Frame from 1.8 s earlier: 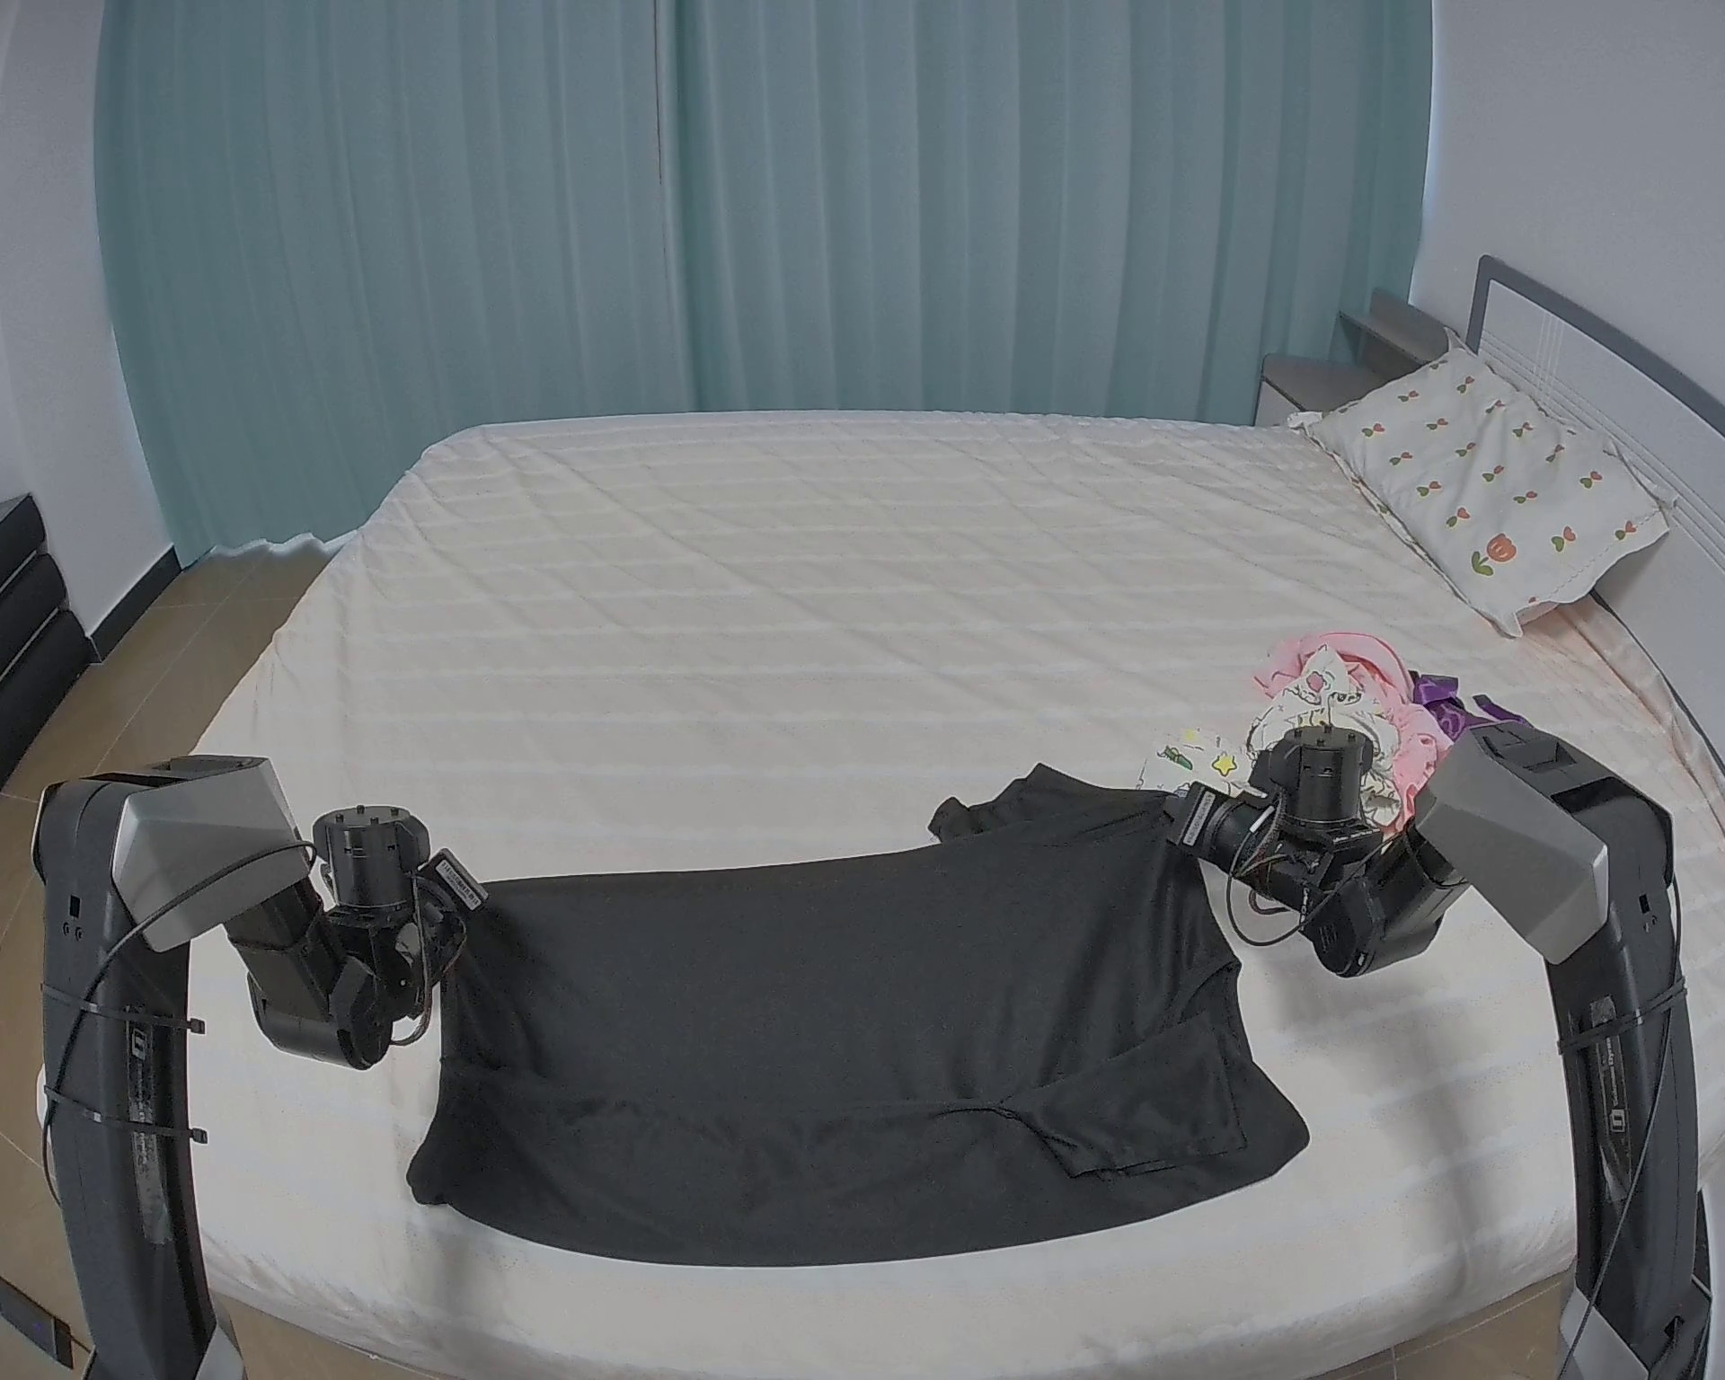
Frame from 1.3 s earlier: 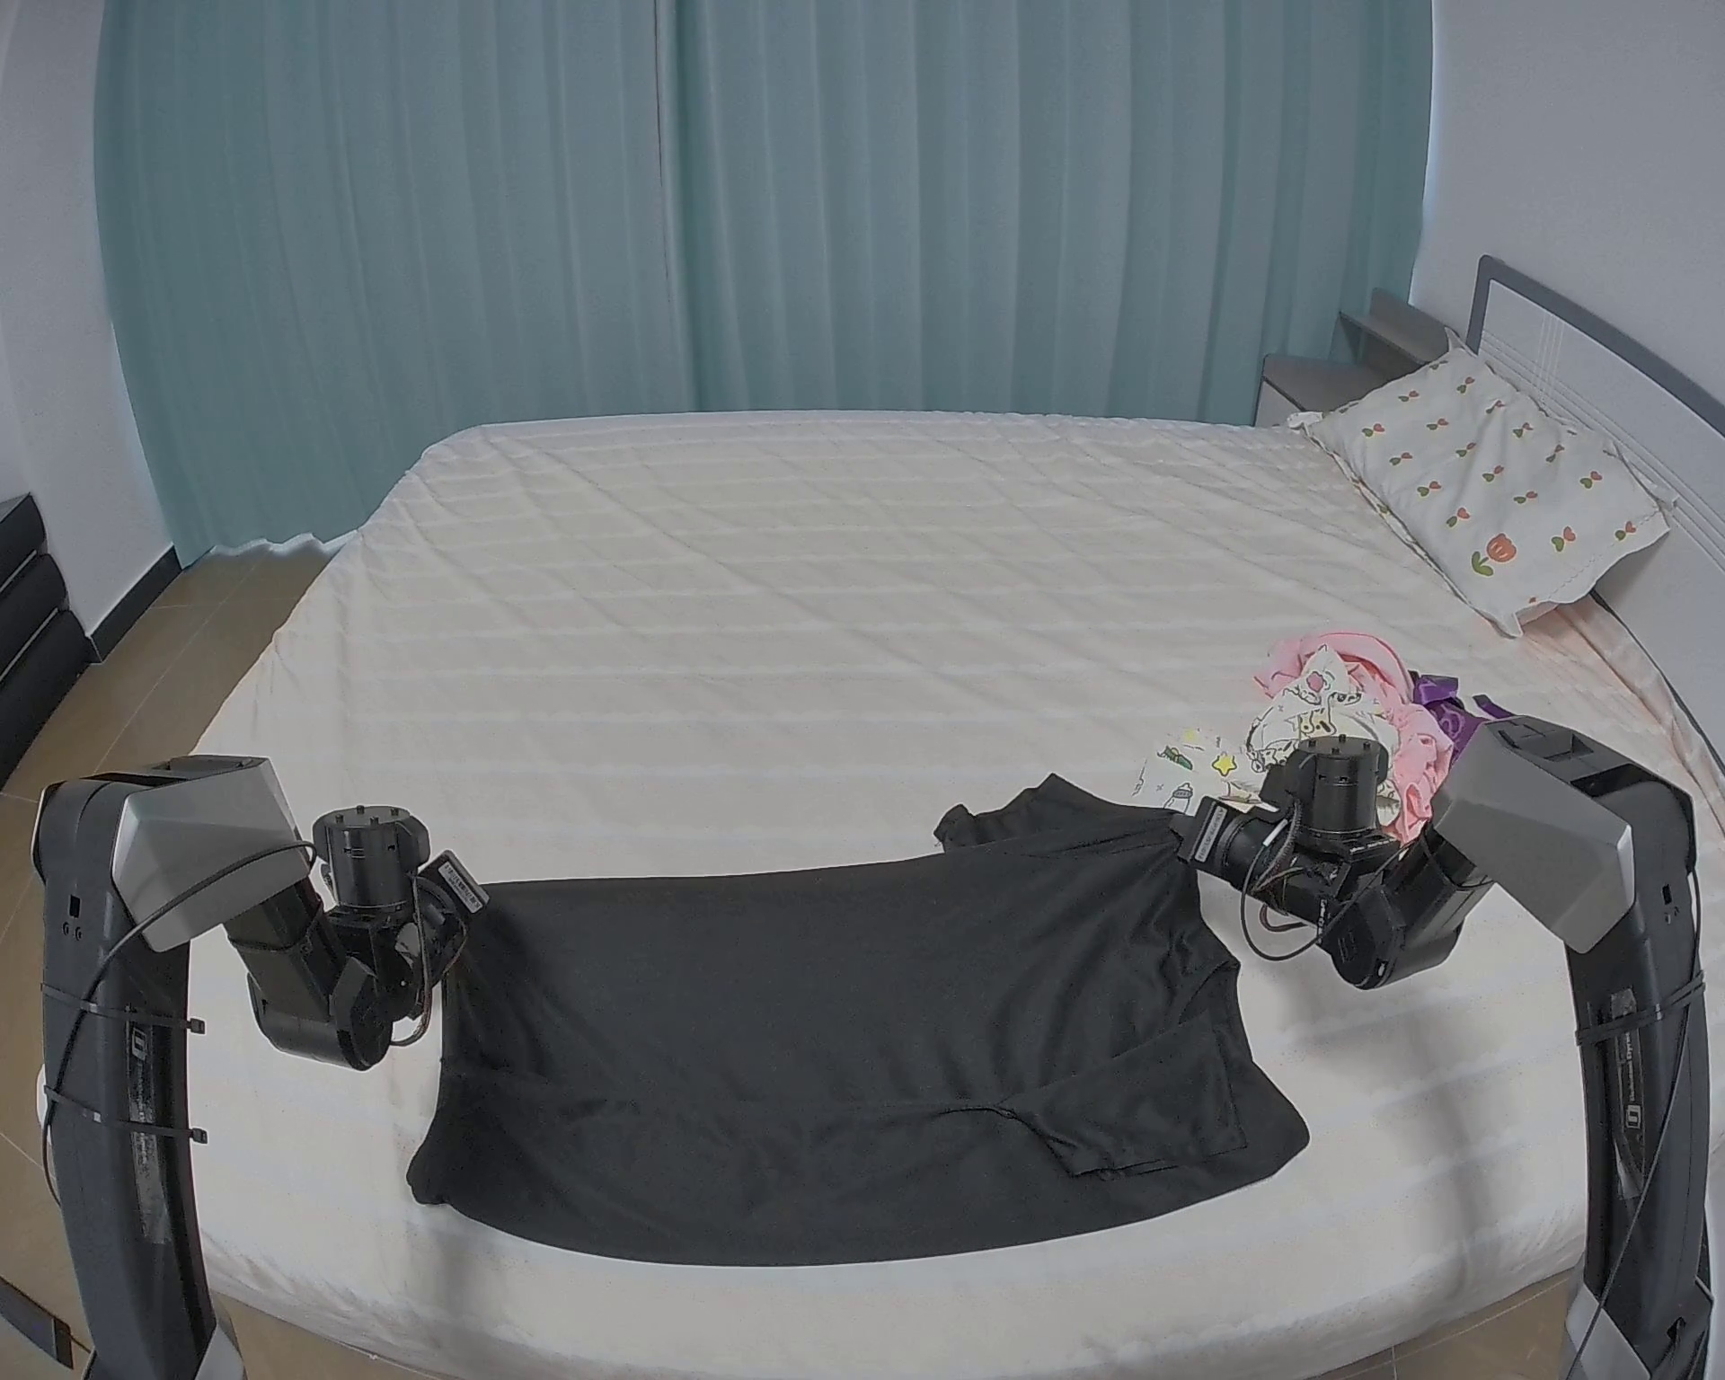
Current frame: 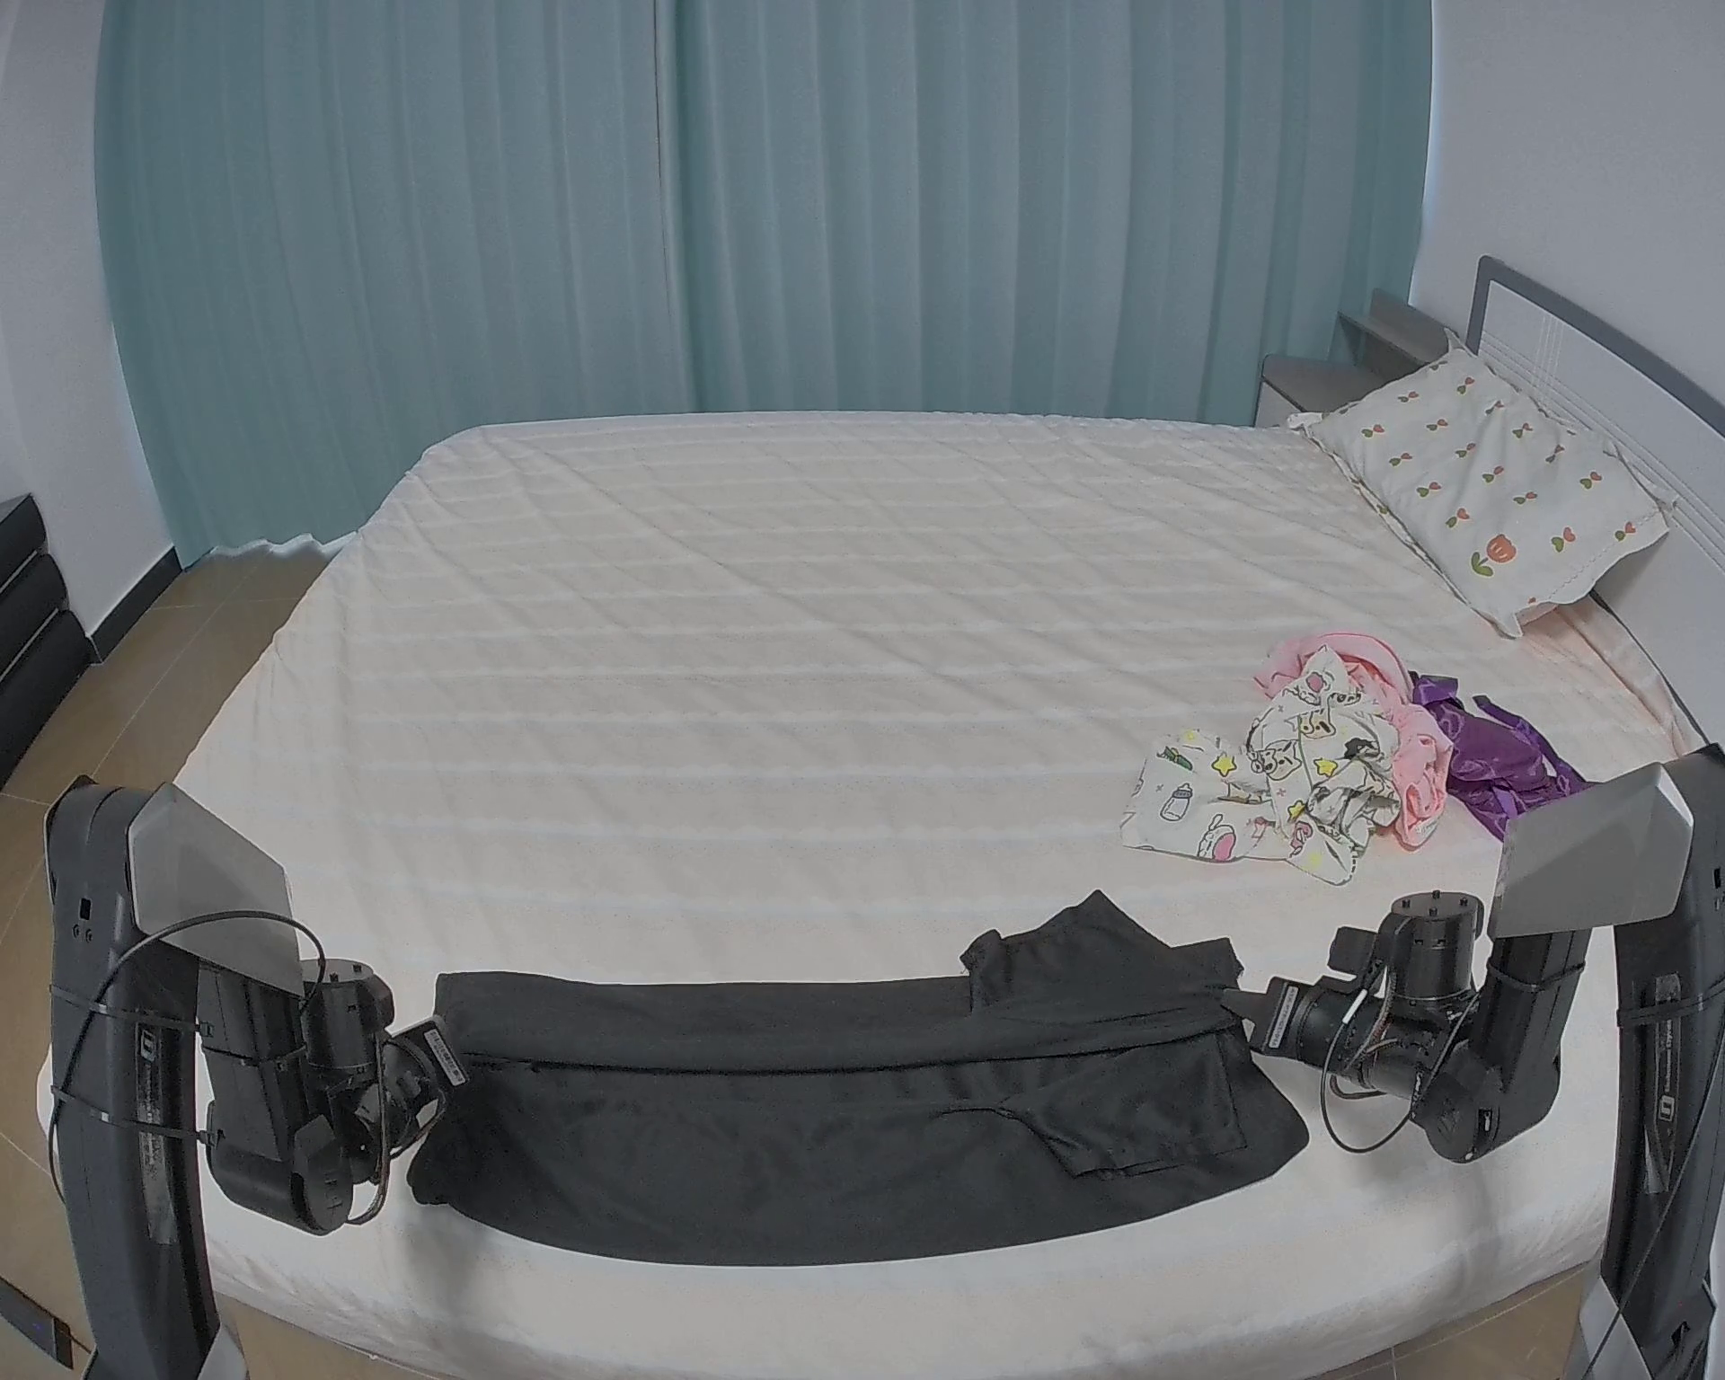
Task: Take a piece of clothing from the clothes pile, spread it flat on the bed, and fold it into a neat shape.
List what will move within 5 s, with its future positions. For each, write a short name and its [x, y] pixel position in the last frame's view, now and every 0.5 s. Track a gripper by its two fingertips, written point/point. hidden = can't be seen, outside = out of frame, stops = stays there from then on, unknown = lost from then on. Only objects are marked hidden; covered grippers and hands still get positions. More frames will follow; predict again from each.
robot's left gripper: [421, 1036]/[428, 1033] [381, 1080]/[466, 1032] [379, 1029]/[435, 945] [422, 1031]/[476, 947] [425, 1038]/[480, 955] stops
robot's right gripper: [1232, 991]/[1238, 992] [1210, 980]/[1283, 1001] [1148, 920]/[1214, 945] [1136, 924]/[1198, 952] [1125, 953]/[1187, 980] [1170, 985]/[1173, 987] [1192, 1029]/[1196, 1029] [1182, 1054]/[1212, 1053] [1150, 1004]/[1217, 1013] [1183, 1023]/[1250, 1046] [1173, 1032]/[1247, 1056]

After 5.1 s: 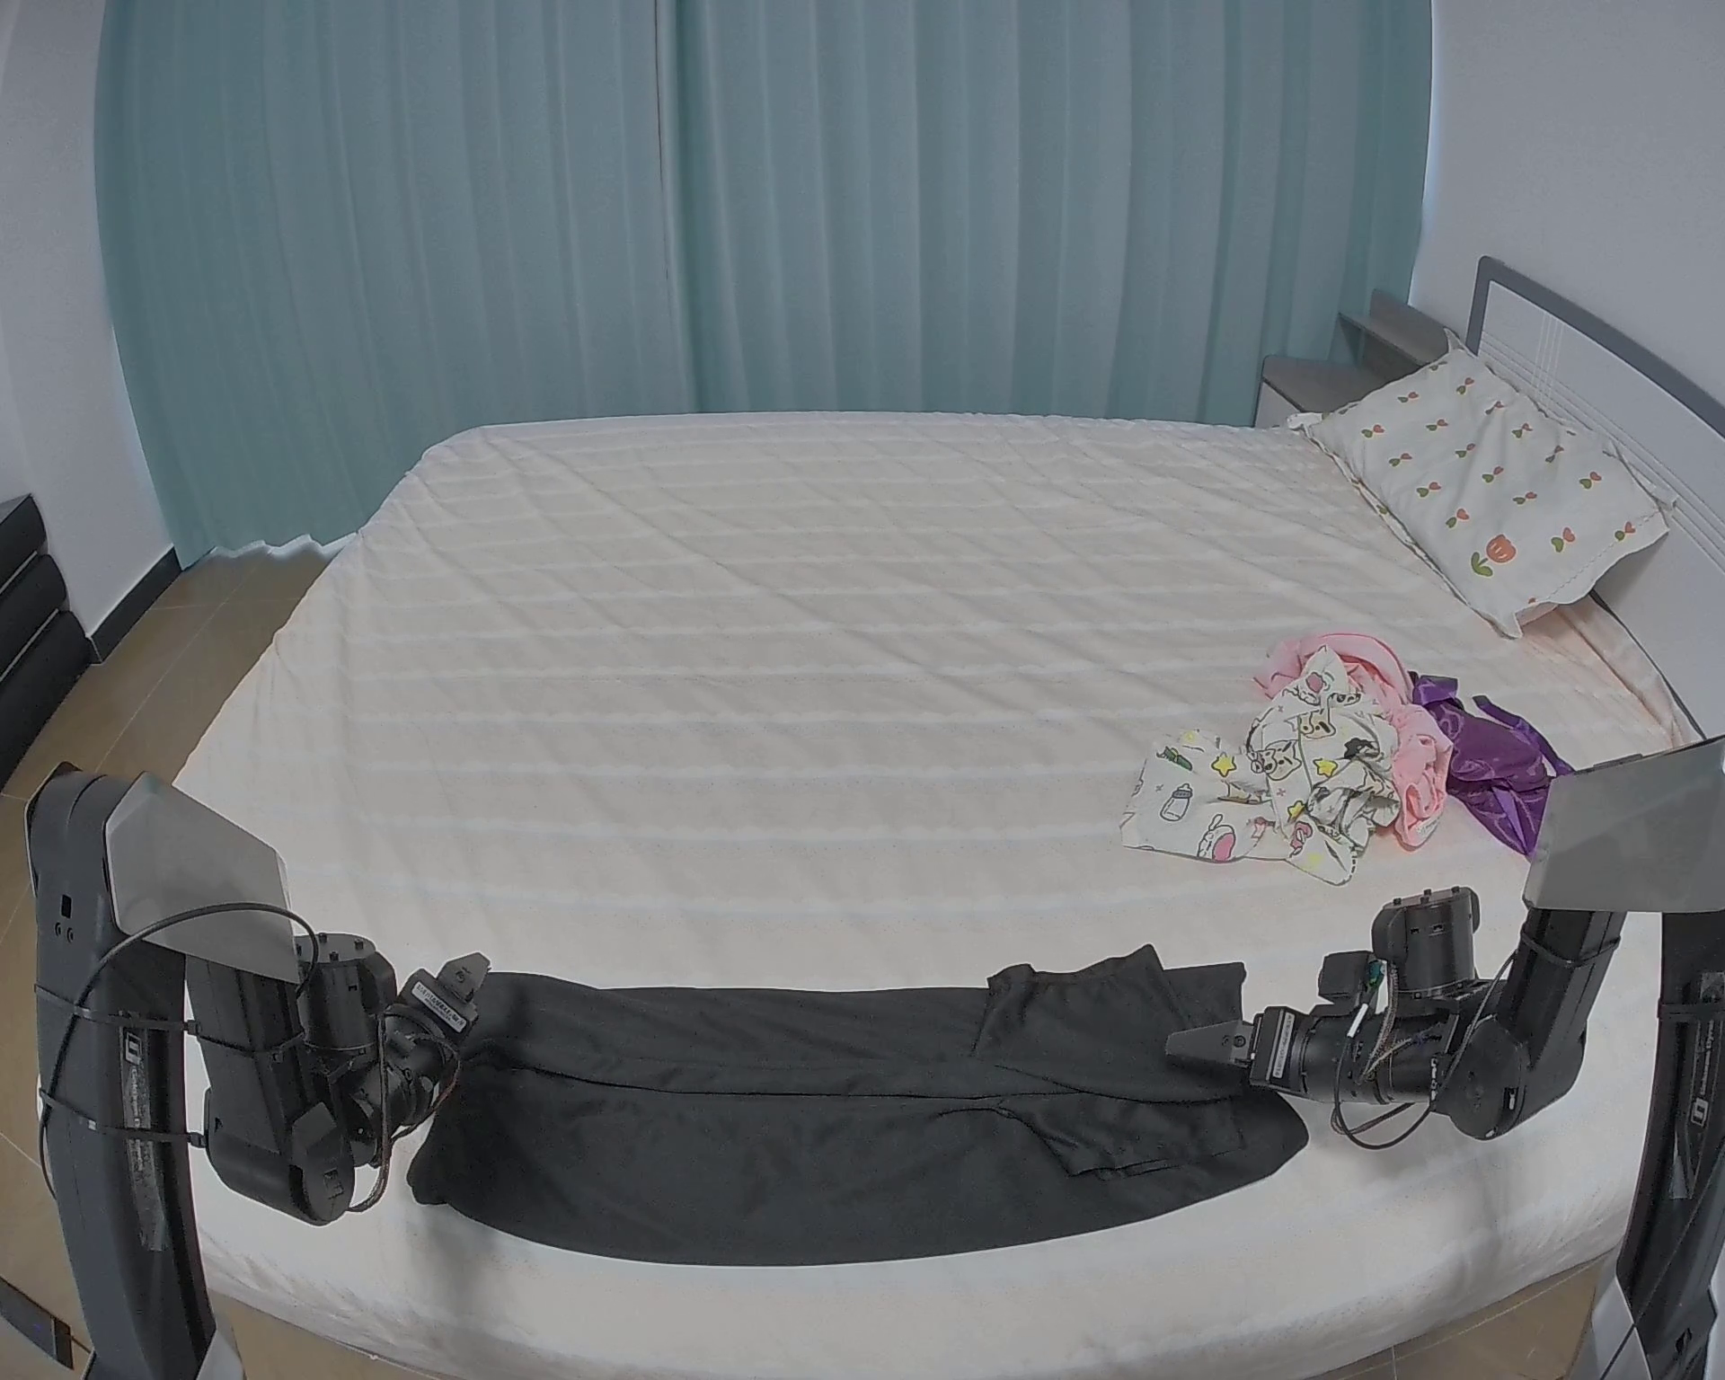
robot's left gripper: [425, 1046]/[480, 963] [425, 1046]/[481, 963] [423, 1045]/[479, 962] [403, 1053]/[474, 982] [425, 1063]/[505, 1002] [445, 1020]/[450, 1016] [435, 945]/[439, 941] [414, 886]/[418, 881] [416, 965]/[421, 961] [406, 1055]/[459, 1021] [384, 1064]/[454, 988]
robot's right gripper: [1172, 1039]/[1247, 1062] [1177, 1038]/[1227, 1052] [1213, 1009]/[1217, 1010] [1218, 995]/[1222, 997] [1217, 1002]/[1220, 1004] [1214, 999]/[1218, 1001] [1213, 917]/[1217, 920] [1220, 878]/[1223, 880] [1233, 966]/[1237, 968] [1217, 1003]/[1247, 1011] [1204, 950]/[1274, 971]

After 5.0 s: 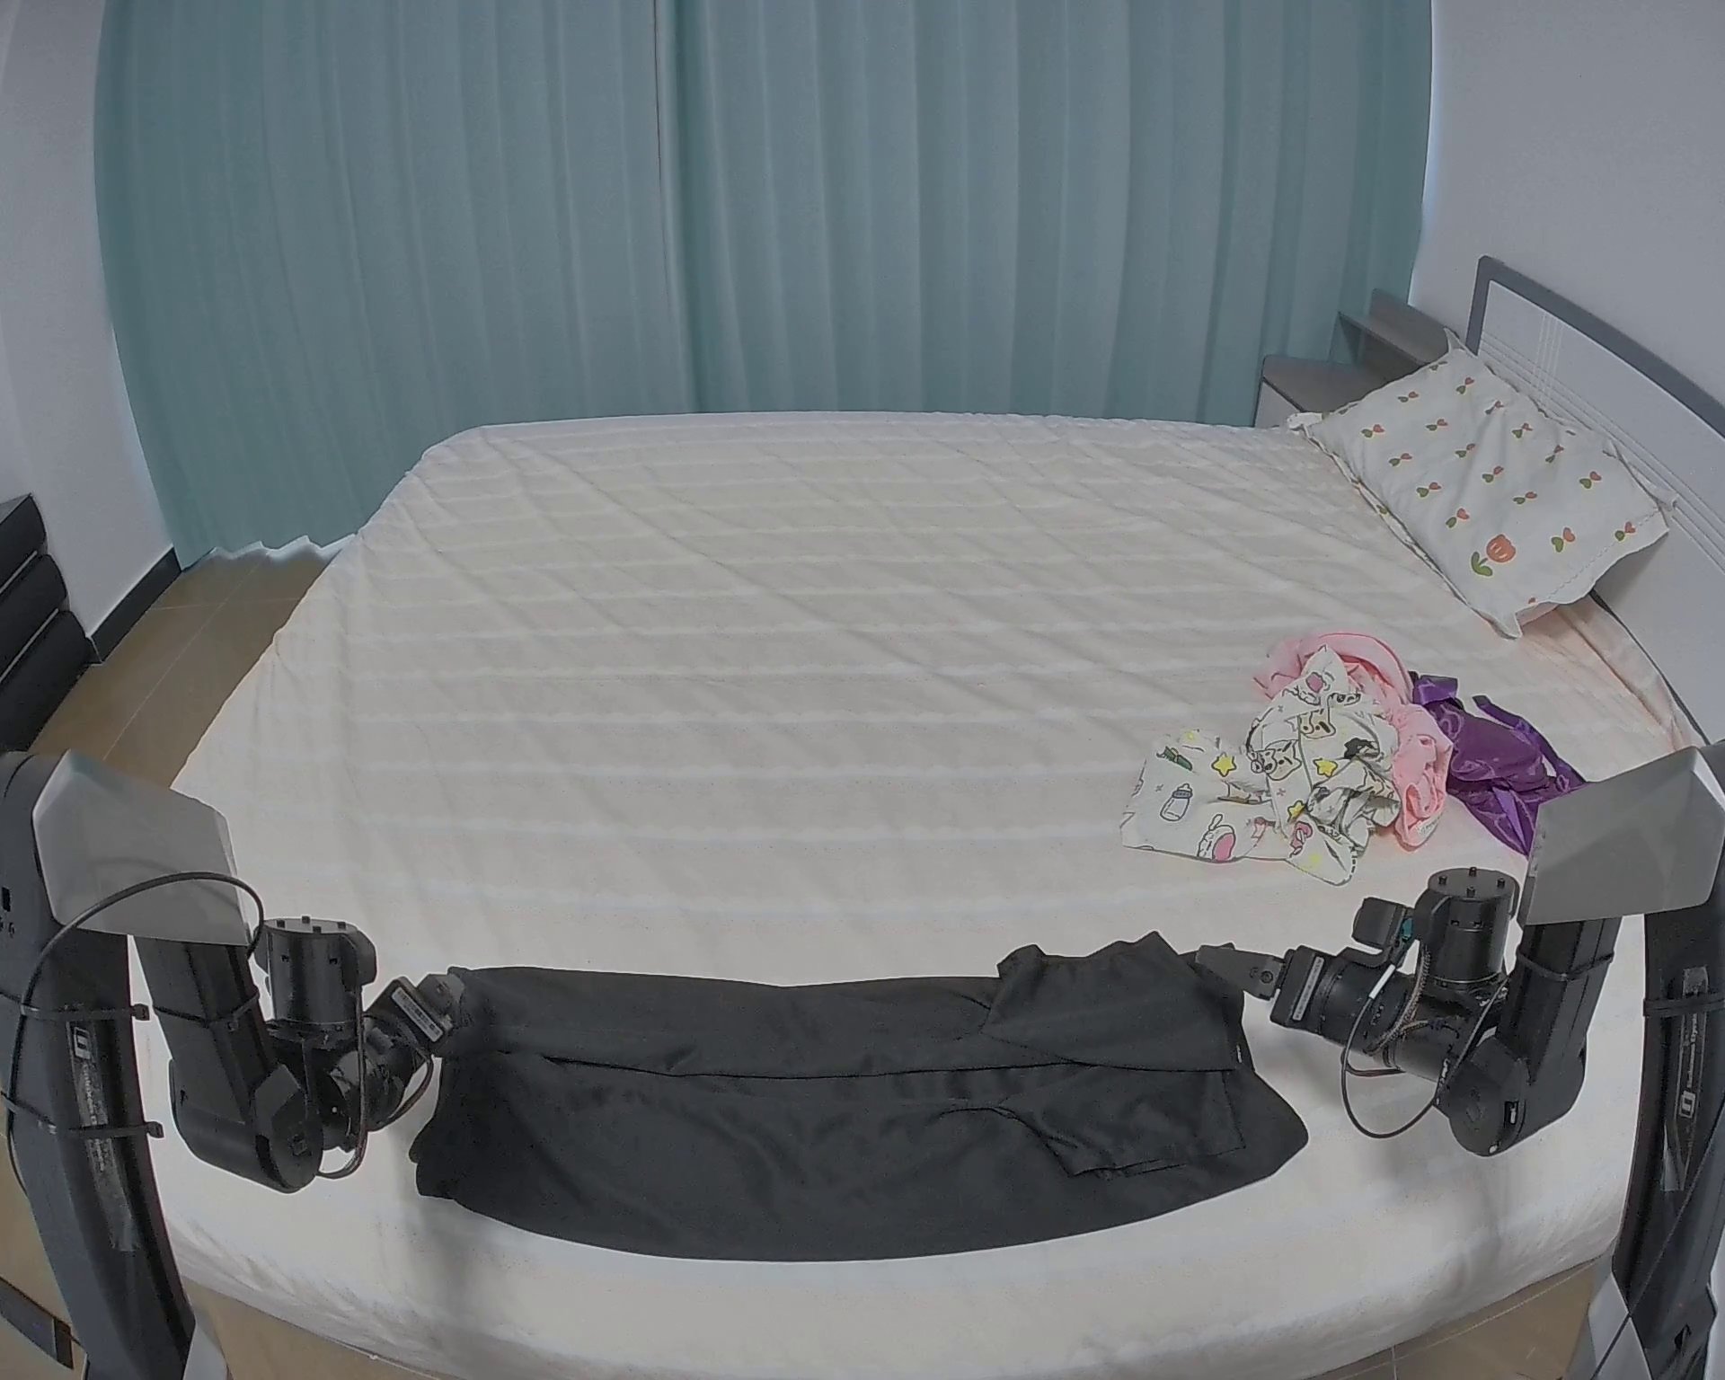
robot's left gripper: [384, 1064]/[454, 988] [390, 1038]/[445, 949] [399, 1052]/[454, 964] [403, 1060]/[459, 973] [401, 1034]/[459, 948] [434, 976]/[515, 919] [466, 954]/[478, 946] [443, 927]/[447, 924] [441, 932]/[454, 920] [411, 995]/[478, 927] [402, 1094]/[480, 1041]
robot's right gripper: [1204, 950]/[1274, 971] [1148, 943]/[1219, 965] [1108, 930]/[1179, 952] [1098, 983]/[1172, 1006] [1119, 974]/[1192, 1000] stops

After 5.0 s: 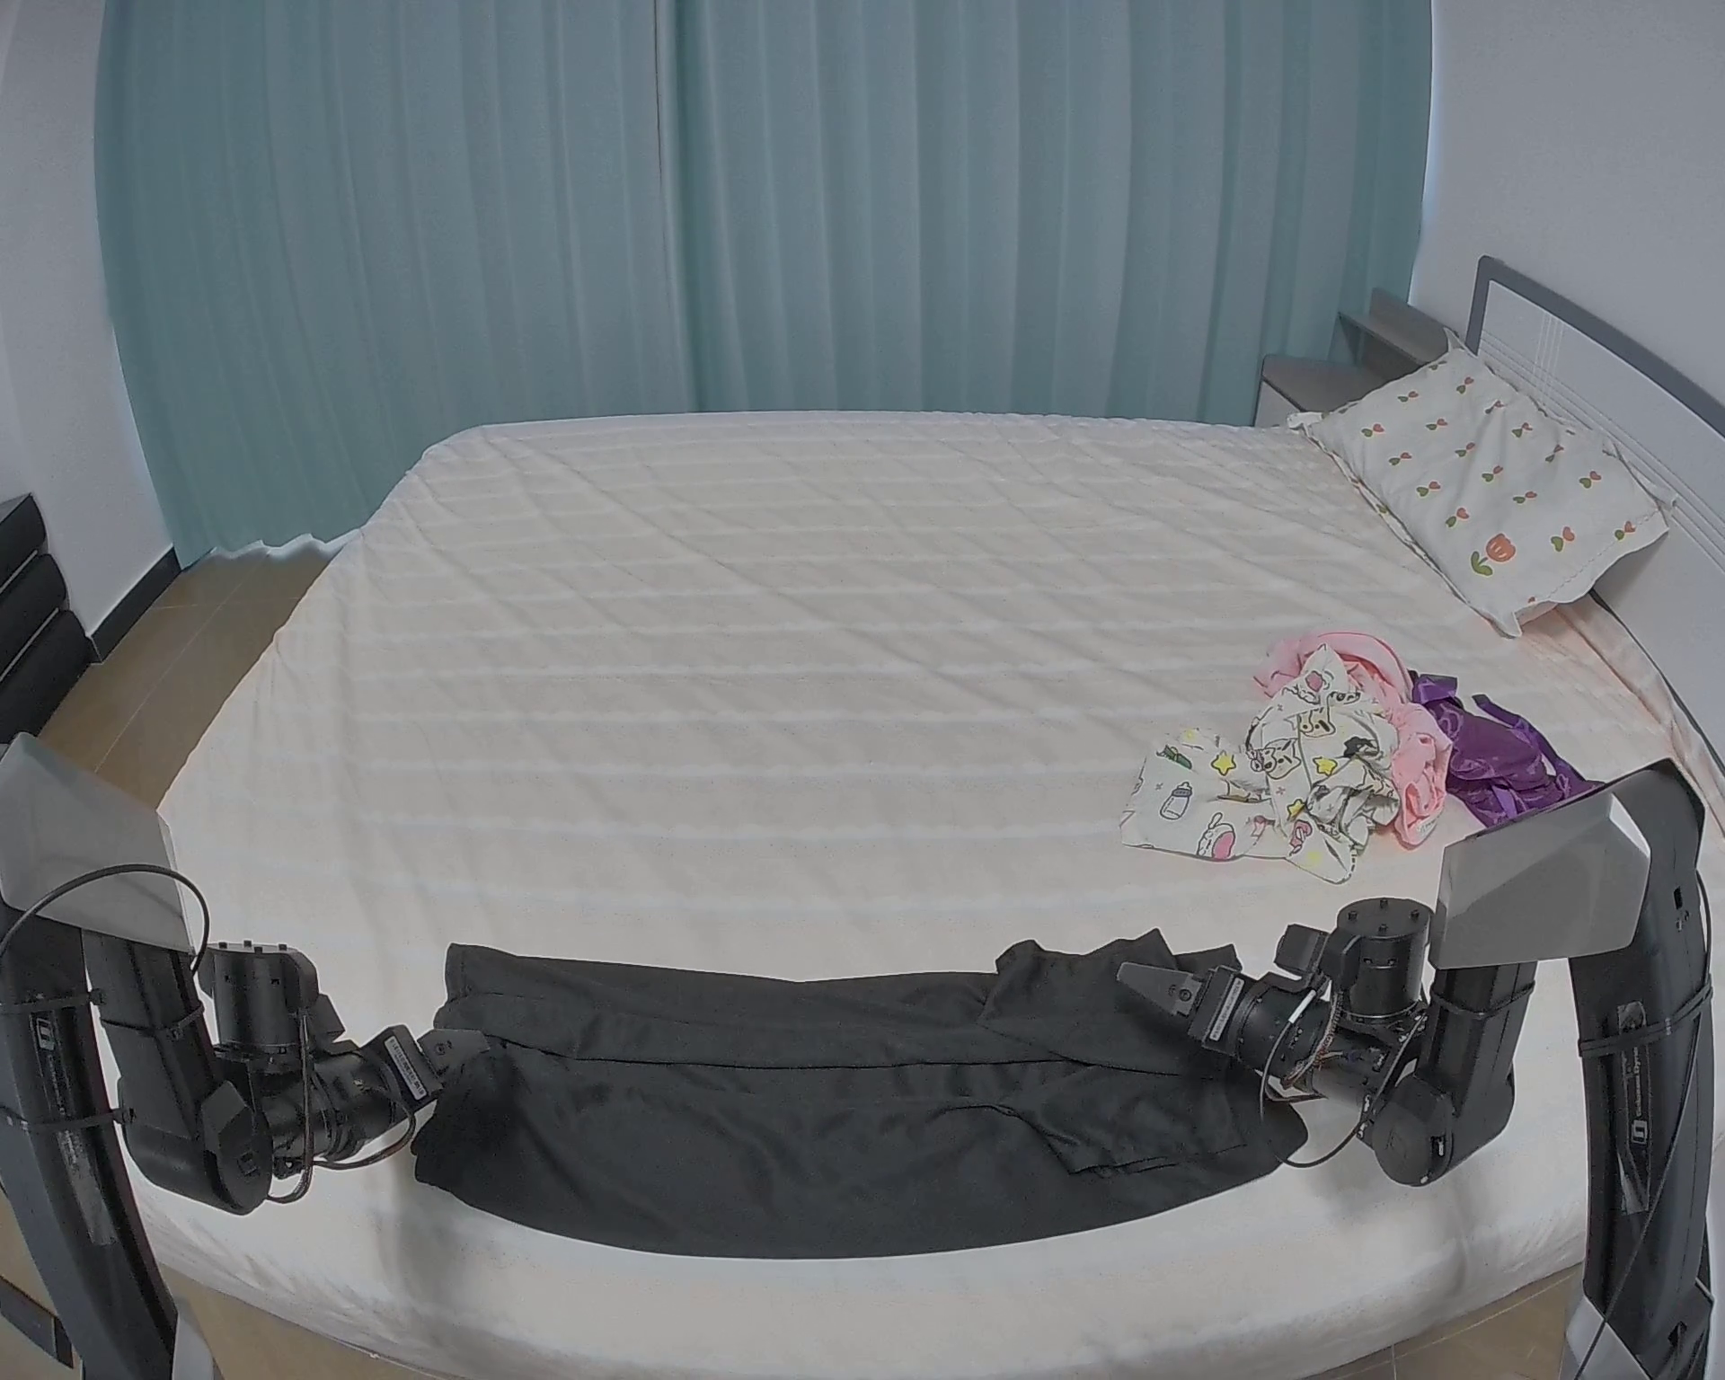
black T-shirt: [849, 1097] [852, 1059] stops
robot's left gripper: [402, 1094]/[480, 1041] [420, 1123]/[503, 1076] [438, 1109]/[453, 1101] [434, 1141]/[440, 1138] [429, 1148]/[435, 1146] [430, 1146]/[436, 1144] [430, 1146]/[435, 1144] [431, 1146]/[436, 1144] [426, 1158]/[432, 1157] [410, 1169]/[440, 1161] [354, 1094]/[441, 1049]
robot's right gripper: [1127, 967]/[1199, 995] [1163, 918]/[1231, 953] [1161, 923]/[1229, 956] [1164, 934]/[1233, 967] [1172, 963]/[1246, 993] [1208, 1038]/[1284, 1070] [1203, 1093]/[1284, 1121] [1221, 1104]/[1248, 1112] [1249, 1125]/[1254, 1127] [1242, 1135]/[1268, 1141] [1235, 1087]/[1318, 1113]

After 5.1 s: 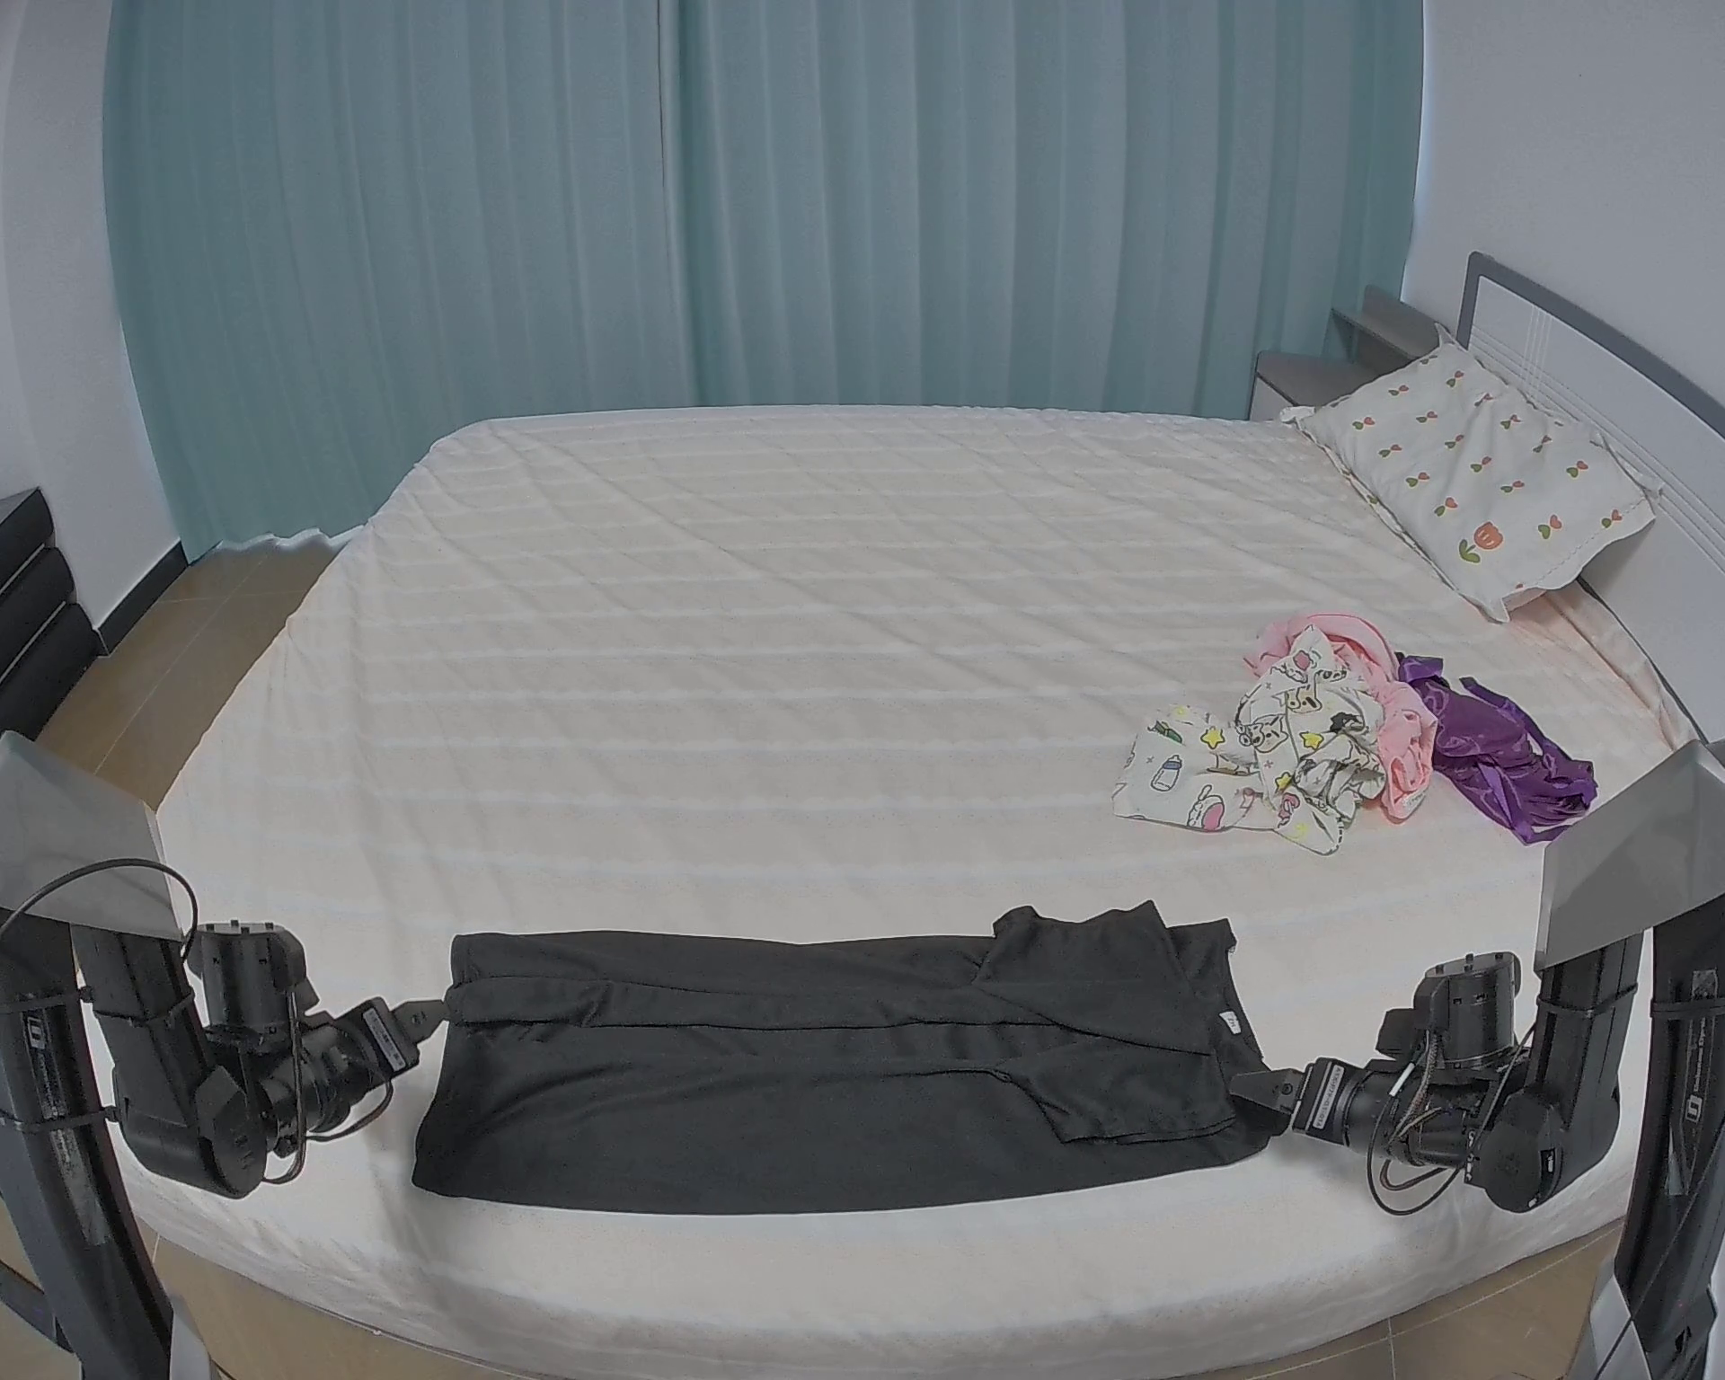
robot's left gripper: [354, 1060]/[439, 1012] [400, 961]/[479, 904] [465, 951]/[489, 931] [458, 926]/[462, 922] [426, 960]/[495, 895] [433, 986]/[516, 935] [477, 998]/[485, 994] [458, 1006]/[463, 1004] [443, 1006]/[448, 1004] stops
robot's right gripper: [1238, 1081]/[1320, 1109] [1237, 1069]/[1318, 1098] [1233, 1076]/[1314, 1105] [1230, 1081]/[1311, 1109] [1229, 1085]/[1310, 1114] [1232, 1065]/[1312, 1094] [1238, 1055]/[1317, 1084] [1237, 981]/[1314, 1014] [1136, 976]/[1222, 1004] [1135, 991]/[1223, 1018] [1171, 1014]/[1179, 1016]

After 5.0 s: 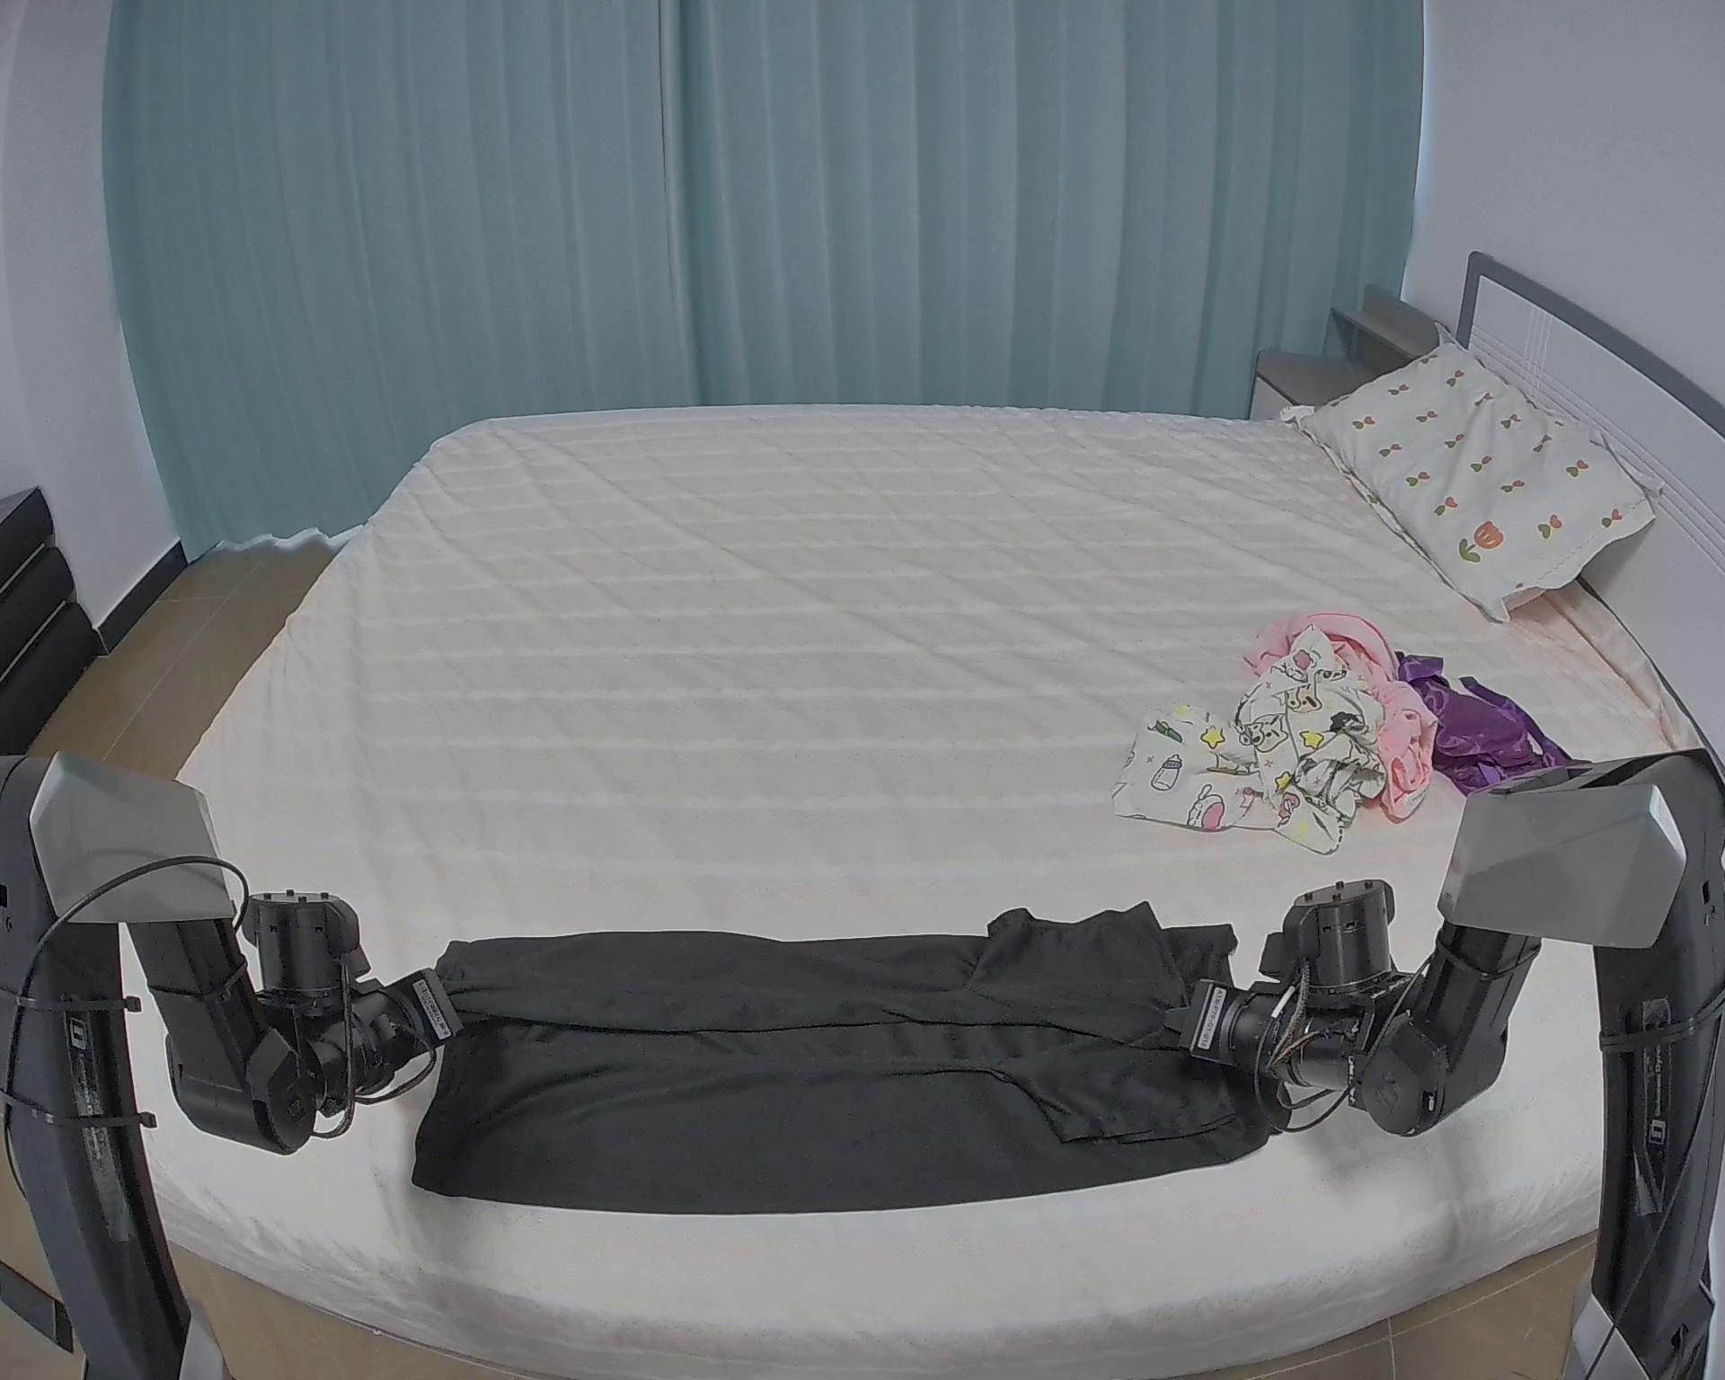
robot's left gripper: [437, 1004]/[442, 1002] [437, 1011]/[442, 1009] [445, 1040]/[451, 1039] [417, 1055]/[480, 1035] [396, 1028]/[479, 992] [425, 1018]/[517, 993] [449, 1027]/[543, 1011] [458, 1036]/[555, 1023] [463, 1026]/[565, 1016] [446, 1023]/[543, 1010] [466, 1032]/[555, 1017]
robot's right gripper: [1171, 1014]/[1179, 1016] [1197, 1012]/[1202, 1015] [1204, 1010]/[1210, 1012] [1196, 1009]/[1222, 1018] [1218, 986]/[1297, 1030] [1236, 997]/[1304, 1052] [1233, 1026]/[1303, 1080] stops

